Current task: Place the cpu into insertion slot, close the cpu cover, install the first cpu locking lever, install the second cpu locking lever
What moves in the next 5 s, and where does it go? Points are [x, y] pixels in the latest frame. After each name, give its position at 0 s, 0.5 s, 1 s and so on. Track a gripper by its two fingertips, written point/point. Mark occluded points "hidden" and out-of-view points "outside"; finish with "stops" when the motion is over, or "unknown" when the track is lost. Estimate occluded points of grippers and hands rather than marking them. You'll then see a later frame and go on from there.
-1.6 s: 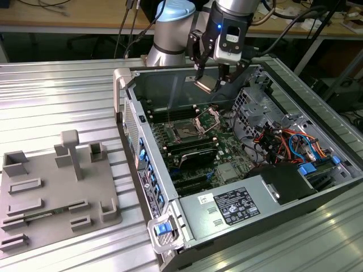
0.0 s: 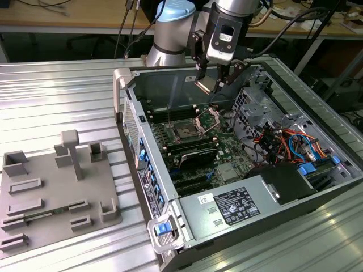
square CPU chip: [208, 85] [207, 87] [206, 89] [205, 91] [204, 93] [204, 93] [203, 95] [202, 97] [201, 99] [200, 100] [198, 102]
gripper: [216, 90]/[201, 79] [216, 90]/[201, 79] [215, 93]/[202, 81] [213, 96]/[202, 84] [212, 99]/[201, 87] [211, 99]/[200, 87] [211, 100]/[200, 88] [209, 103]/[200, 91] [207, 106]/[198, 93] stops

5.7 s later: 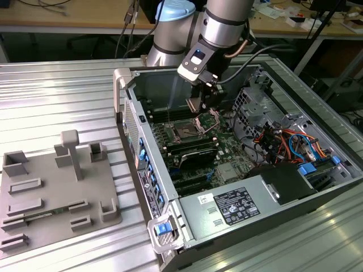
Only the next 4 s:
square CPU chip: [196, 104] [195, 106] [193, 107] [192, 109] [191, 109] [190, 110] [189, 113] [186, 121] [185, 124]
gripper: [202, 110]/[195, 98] [200, 112]/[193, 100] [197, 115]/[190, 102] [196, 115]/[189, 103] [196, 116]/[189, 103] [196, 116]/[189, 103] [195, 117]/[189, 105] [194, 121]/[187, 109] [191, 129]/[185, 117]

